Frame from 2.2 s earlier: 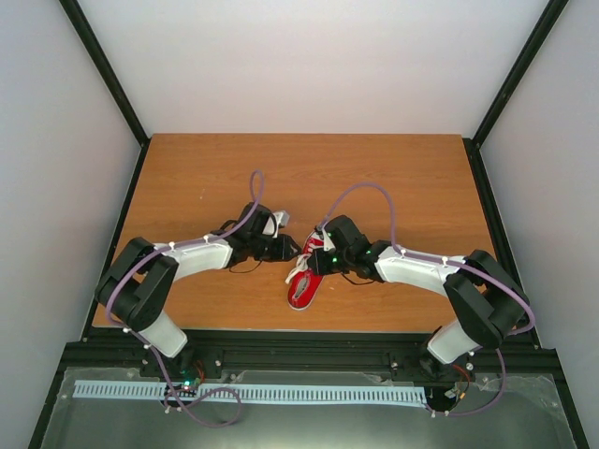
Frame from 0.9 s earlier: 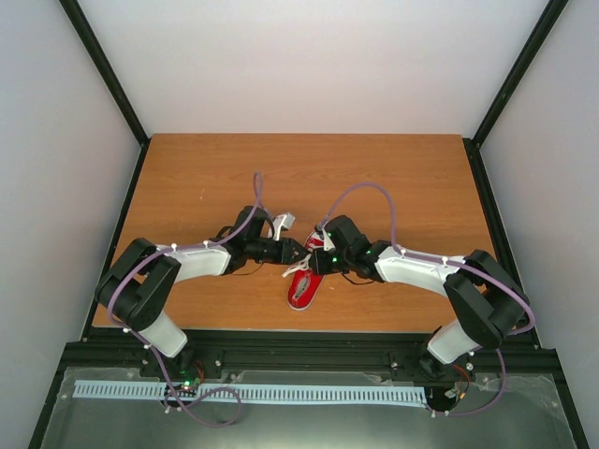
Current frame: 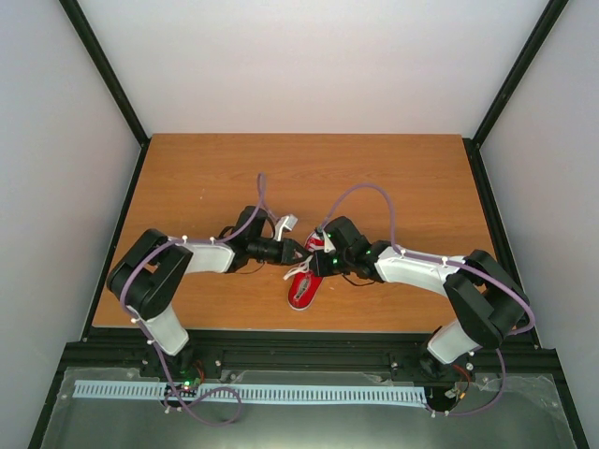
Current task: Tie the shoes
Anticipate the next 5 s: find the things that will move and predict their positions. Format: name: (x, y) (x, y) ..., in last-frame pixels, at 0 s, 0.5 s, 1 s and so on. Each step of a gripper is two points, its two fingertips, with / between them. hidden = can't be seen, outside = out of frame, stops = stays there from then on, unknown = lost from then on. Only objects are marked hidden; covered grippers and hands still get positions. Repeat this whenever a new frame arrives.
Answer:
robot's right gripper: (309, 265)/(309, 265) (310, 265)/(310, 265) (314, 261)/(314, 261) (313, 258)/(313, 258) (313, 261)/(313, 261) (313, 263)/(313, 263) (313, 263)/(313, 263) (314, 265)/(314, 265) (314, 262)/(323, 261) (293, 270)/(312, 266) (291, 281)/(303, 278)

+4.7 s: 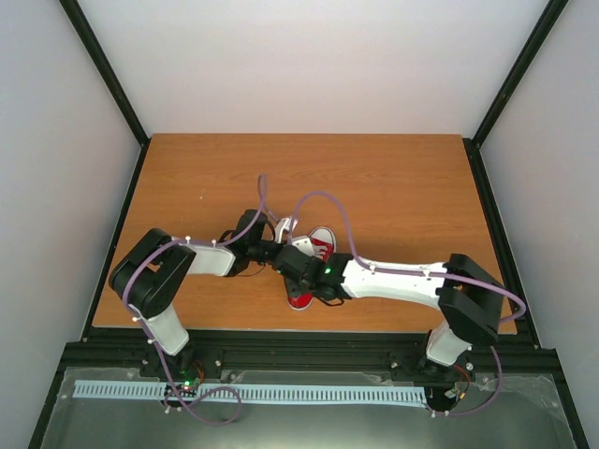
robot's left gripper: (311, 257)/(311, 257) (310, 255)/(311, 255) (308, 252)/(308, 253) (302, 251)/(302, 251) (294, 252)/(295, 252) (292, 253)/(293, 253) (298, 257)/(298, 257) (300, 255)/(300, 255) (300, 255)/(300, 255) (299, 255)/(301, 255) (294, 248)/(302, 249)
robot's right gripper: (288, 278)/(305, 273) (294, 281)/(300, 279) (301, 269)/(301, 269) (322, 259)/(322, 259) (329, 254)/(329, 254) (328, 247)/(328, 247) (307, 239)/(322, 237) (320, 260)/(331, 259) (315, 258)/(321, 258) (318, 259)/(318, 259) (327, 271)/(327, 271)

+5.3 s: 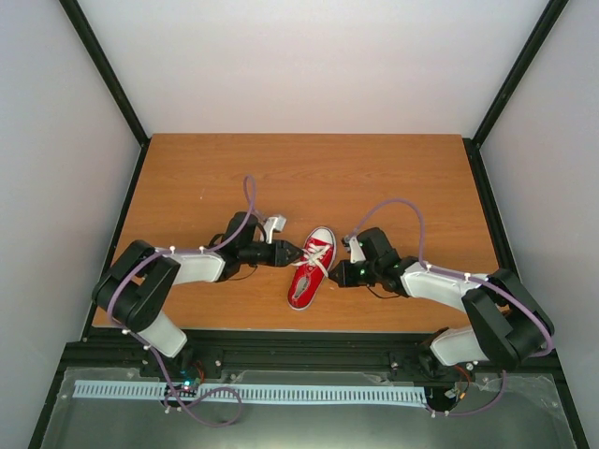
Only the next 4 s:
robot's left gripper: (296, 252)/(303, 253) (300, 253)/(307, 252) (303, 252)/(308, 251) (306, 251)/(308, 250) (303, 249)/(304, 249) (291, 252)/(292, 252) (286, 253)/(287, 253) (274, 232)/(299, 230) (180, 214)/(203, 197)
robot's right gripper: (330, 275)/(330, 275) (330, 277)/(331, 277) (318, 257)/(340, 258) (314, 246)/(328, 247) (325, 244)/(325, 244) (334, 246)/(334, 246) (338, 248)/(338, 248) (328, 228)/(357, 230) (413, 197)/(442, 211)

